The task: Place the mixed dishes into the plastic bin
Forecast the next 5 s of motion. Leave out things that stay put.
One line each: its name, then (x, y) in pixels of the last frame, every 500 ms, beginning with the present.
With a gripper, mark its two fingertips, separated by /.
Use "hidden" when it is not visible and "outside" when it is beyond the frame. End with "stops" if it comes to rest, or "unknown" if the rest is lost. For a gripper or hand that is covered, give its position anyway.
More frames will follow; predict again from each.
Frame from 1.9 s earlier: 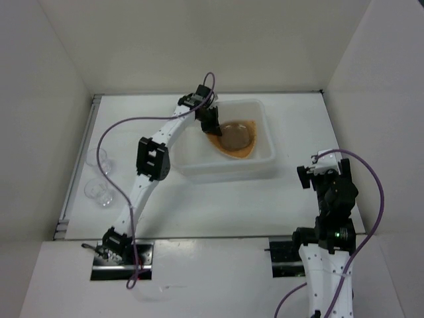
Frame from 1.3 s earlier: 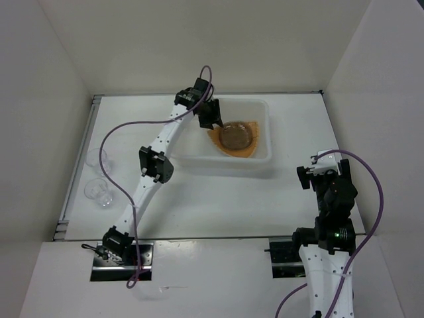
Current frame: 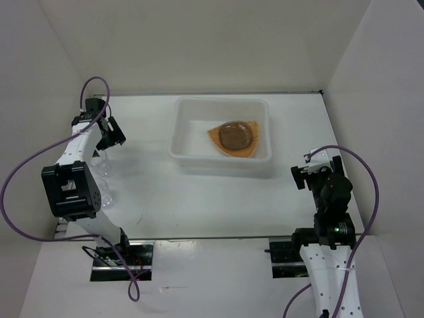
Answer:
clear plastic cup: (99, 162) (99, 162) (106, 160) (115, 114) (184, 100) (185, 113) (196, 110) (194, 119) (197, 123) stops
robot's left gripper: (99, 155)/(119, 144) (105, 156)/(125, 147) (113, 154)/(116, 153) (120, 103)/(120, 103) (196, 101)/(196, 101) (196, 112)/(196, 112) (206, 105)/(206, 105) (204, 114)/(204, 114) (200, 121)/(205, 120) (162, 97)/(185, 92) (104, 161)/(128, 153)
robot's right gripper: (302, 168)/(328, 161) (302, 168)/(329, 161) (302, 168)/(329, 161) (302, 168)/(329, 161) (303, 167)/(329, 161) (304, 167)/(331, 161) (305, 167)/(332, 161) (305, 167)/(332, 161) (305, 167)/(332, 161) (303, 167)/(330, 161) (291, 168)/(317, 159)

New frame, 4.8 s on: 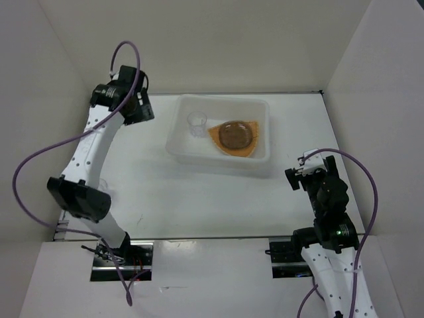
clear plastic cup: (99, 192) (99, 192) (99, 192) (104, 184) (109, 175) (158, 105) (193, 140) stops
robot's left gripper: (119, 125)/(144, 119) (108, 180)/(131, 171) (105, 182)/(126, 172) (106, 184)/(126, 175) (118, 173)/(118, 173) (173, 80)/(173, 80) (200, 140)/(200, 140) (190, 139)/(204, 143) (186, 84)/(209, 89) (143, 145)/(167, 145) (137, 152)/(161, 151)
robot's right gripper: (295, 167)/(321, 159) (291, 168)/(316, 159) (293, 167)/(319, 158) (294, 166)/(320, 158) (294, 166)/(320, 158) (294, 166)/(320, 158) (294, 166)/(321, 158) (294, 166)/(321, 158) (293, 166)/(319, 158) (287, 169)/(310, 160) (288, 167)/(312, 158)

